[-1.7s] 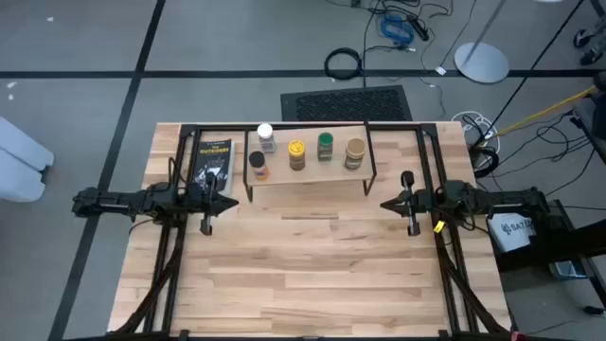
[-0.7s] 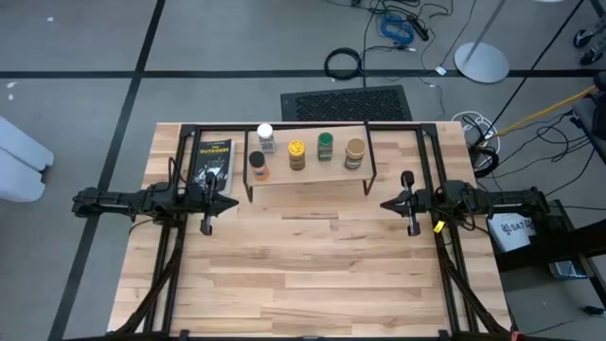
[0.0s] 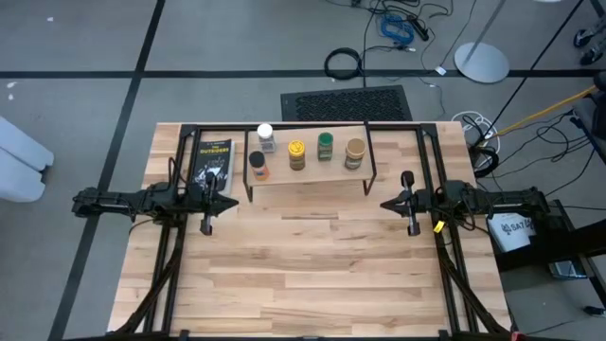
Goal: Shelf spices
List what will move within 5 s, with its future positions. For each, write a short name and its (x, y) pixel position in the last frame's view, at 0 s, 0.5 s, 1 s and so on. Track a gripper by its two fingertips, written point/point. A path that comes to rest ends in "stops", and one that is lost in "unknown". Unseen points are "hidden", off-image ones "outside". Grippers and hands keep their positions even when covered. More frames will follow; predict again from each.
robot's right gripper: (380, 205)/(380, 205) (380, 205)/(380, 205) (380, 205)/(380, 205) (380, 205)/(380, 205) (380, 205)/(380, 205) (380, 205)/(380, 205) (380, 205)/(380, 205) (381, 203)/(381, 203) (394, 183)/(394, 183) (395, 150)/(395, 150) (363, 158)/(363, 158)

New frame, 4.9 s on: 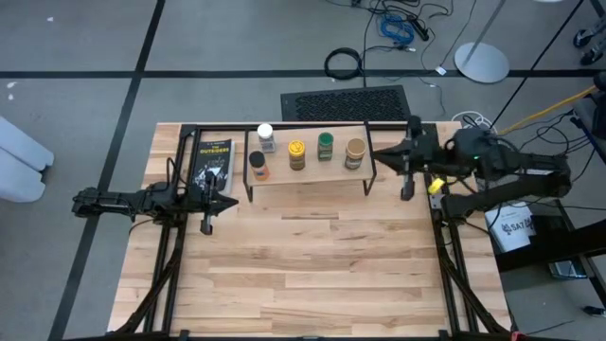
robot's left gripper: (240, 203)/(240, 204) (238, 199)/(238, 200) (226, 182)/(226, 183) (234, 159)/(234, 160) (232, 126)/(232, 127) (252, 151)/(253, 152) (249, 147)/(250, 148) (251, 151)/(252, 152) (241, 147)/(241, 148) stops
robot's right gripper: (368, 155)/(368, 155) (356, 161)/(356, 161) (359, 161)/(359, 161) (358, 161)/(358, 161) (358, 161)/(358, 161) (360, 158)/(360, 158) (363, 135)/(363, 135) (359, 104)/(359, 104) (348, 96)/(348, 96) (353, 132)/(354, 124) (354, 154)/(356, 131)

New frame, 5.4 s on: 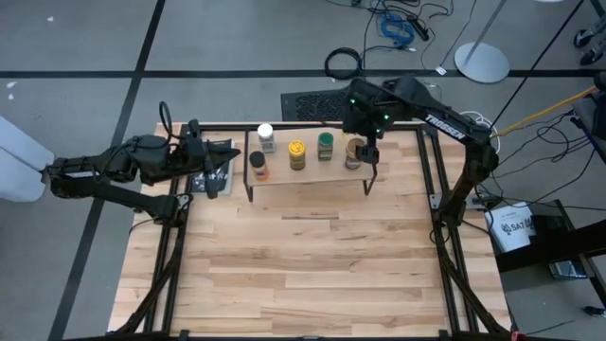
tan-lid spice jar: (354, 154) (354, 154) (354, 156) (356, 167) (368, 196) (387, 221) hidden hidden hidden hidden (386, 246)
robot's left gripper: (241, 150)/(242, 151) (241, 149)/(242, 150) (241, 149)/(242, 150) (241, 149)/(242, 150) (241, 150)/(242, 151) (242, 148)/(242, 149) (244, 148)/(244, 149) (245, 148)/(245, 149) (245, 150)/(245, 151) (249, 153)/(249, 154) (253, 152)/(255, 159)
robot's right gripper: (356, 157)/(358, 136) (353, 161)/(356, 140) (353, 159)/(356, 144) (353, 173)/(355, 157) (370, 201)/(373, 184) (390, 229)/(395, 211) (386, 241)/(392, 224) (388, 248)/(395, 232) (387, 248)/(395, 233) (385, 250)/(395, 233) (382, 238)/(393, 218)

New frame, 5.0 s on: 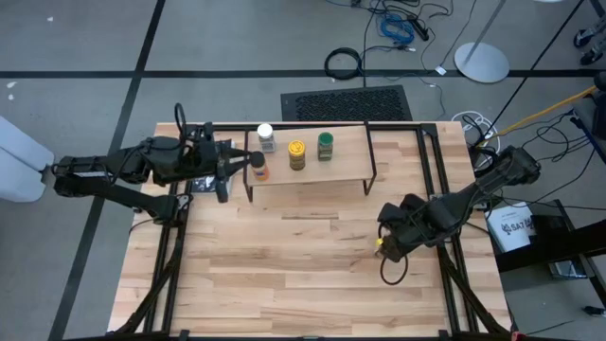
black-lid orange spice bottle: (259, 166) (259, 166) (259, 166) (259, 166) (259, 166) (258, 167) (256, 171) (245, 192) (228, 227) (228, 241) (231, 245)
robot's left gripper: (253, 152)/(255, 159) (247, 157)/(250, 170) (250, 145)/(258, 167) (259, 146)/(266, 167) (260, 152)/(265, 170) (260, 155)/(263, 168) (258, 156)/(260, 170) (247, 177)/(248, 190) (229, 214)/(232, 227) (229, 224)/(235, 237) (232, 229)/(240, 240)
robot's right gripper: (382, 238)/(393, 218) (363, 209)/(375, 188) (358, 213)/(369, 191) (356, 215)/(367, 192) (356, 215)/(367, 192) (354, 211)/(365, 189) (339, 196)/(347, 172) (333, 189)/(340, 165) stops

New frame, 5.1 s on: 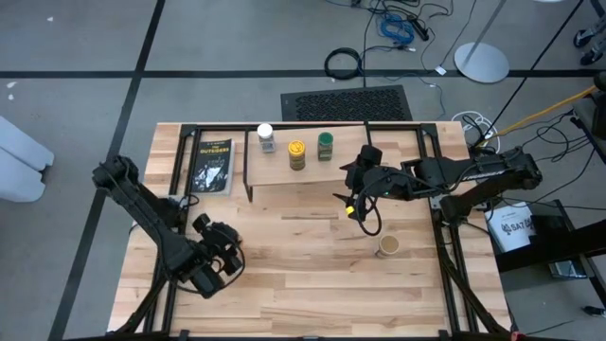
robot's left gripper: (232, 230)/(240, 241) (236, 232)/(244, 244) (242, 240)/(250, 252) (243, 242)/(250, 254) (243, 241)/(251, 257) (243, 236)/(254, 255) (247, 225)/(259, 246) (250, 186)/(266, 206) (251, 155)/(263, 180) (256, 153)/(267, 178) (257, 153)/(267, 179)
robot's right gripper: (334, 193)/(340, 169) (334, 195)/(340, 171) (334, 196)/(340, 172) (334, 196)/(340, 172) (334, 196)/(340, 172) (333, 195)/(339, 171) (325, 158)/(332, 134) (329, 133)/(331, 111) (323, 143)/(324, 124) (323, 151)/(323, 133) (323, 151)/(323, 134)

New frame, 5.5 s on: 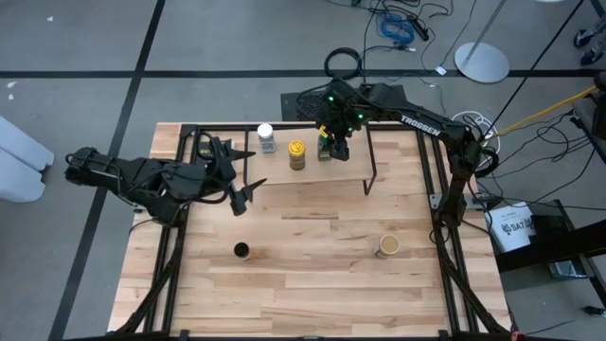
green-lid spice bottle: (325, 147) (328, 161) (332, 174) (326, 184) (315, 190) (308, 193) (307, 192) (307, 191) (294, 203) (278, 219) (262, 235)
robot's left gripper: (257, 153)/(267, 179) (257, 153)/(267, 179) (257, 153)/(267, 179) (281, 169)/(289, 195) (300, 178)/(308, 208) (303, 177)/(312, 205) (305, 179)/(311, 198) (306, 182)/(311, 197) (300, 192)/(305, 206) (281, 214)/(288, 228) (259, 229)/(266, 242)
robot's right gripper: (323, 149)/(324, 138) (327, 157)/(327, 146) (333, 176)/(332, 163) (321, 194)/(319, 179) (311, 199)/(309, 183) (308, 199)/(306, 183) (307, 198)/(306, 182) (308, 199)/(305, 182) (308, 200)/(304, 178) (327, 205)/(321, 181) (327, 228)/(320, 205)

